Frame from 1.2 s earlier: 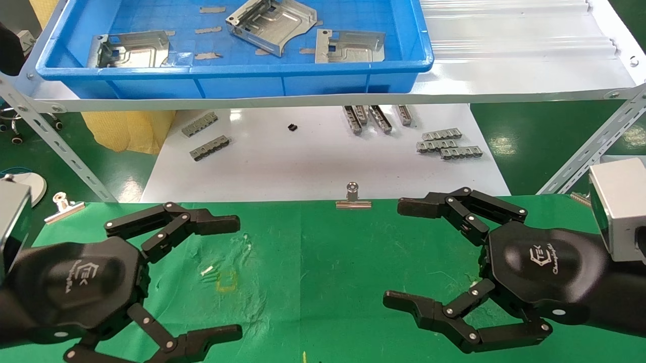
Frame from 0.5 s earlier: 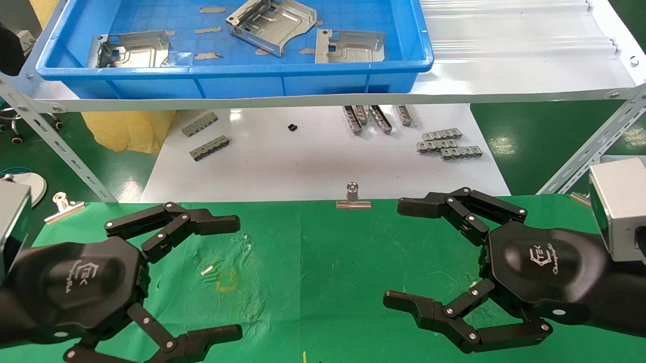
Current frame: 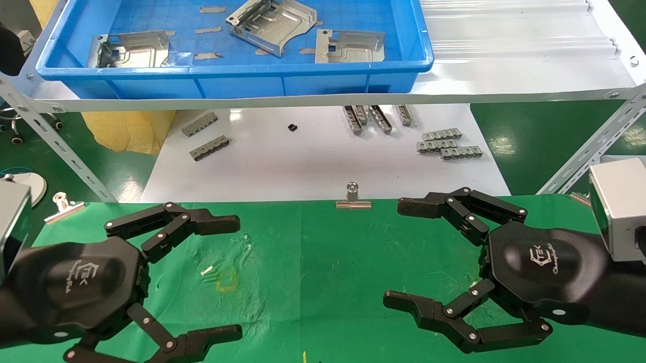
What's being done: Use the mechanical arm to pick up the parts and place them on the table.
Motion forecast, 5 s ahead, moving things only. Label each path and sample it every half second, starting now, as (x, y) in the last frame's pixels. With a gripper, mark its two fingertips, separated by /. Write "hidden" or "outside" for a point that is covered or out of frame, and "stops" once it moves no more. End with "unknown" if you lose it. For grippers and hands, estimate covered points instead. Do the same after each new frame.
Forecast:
robot's left gripper: (239, 318)/(236, 229) (239, 318)/(236, 229) (239, 318)/(236, 229) (239, 318)/(236, 229) (239, 318)/(236, 229) (239, 318)/(236, 229) (245, 239)/(233, 168) (262, 22)/outside (262, 2)/outside (269, 8)/outside (265, 4)/outside
robot's right gripper: (391, 297)/(397, 204) (391, 297)/(397, 204) (390, 296)/(397, 204) (385, 288)/(392, 209) (377, 267)/(381, 223) (375, 249)/(376, 237) (375, 245)/(375, 241) (375, 245)/(375, 241) (375, 246)/(375, 240) (375, 256)/(378, 231) (381, 278)/(386, 215)

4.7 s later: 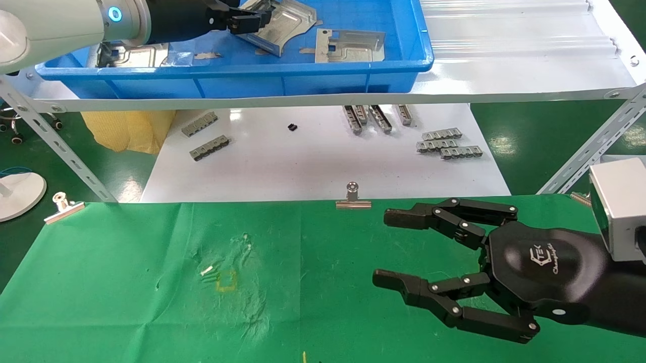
stamped metal plate with curved notch: (272, 23) (269, 20) (258, 6) (242, 35) (200, 156) (212, 255) (219, 267) stops
robot's left gripper: (269, 8)/outside outside outside (230, 5)/outside (207, 127)/(205, 119) (221, 224)/(221, 217) (227, 247)/(227, 239) (235, 253)/(234, 236) (238, 258)/(234, 224) (241, 253)/(233, 208) (243, 247)/(232, 196)
robot's right gripper: (377, 266)/(381, 223) (385, 287)/(391, 209) (390, 296)/(397, 204) stops

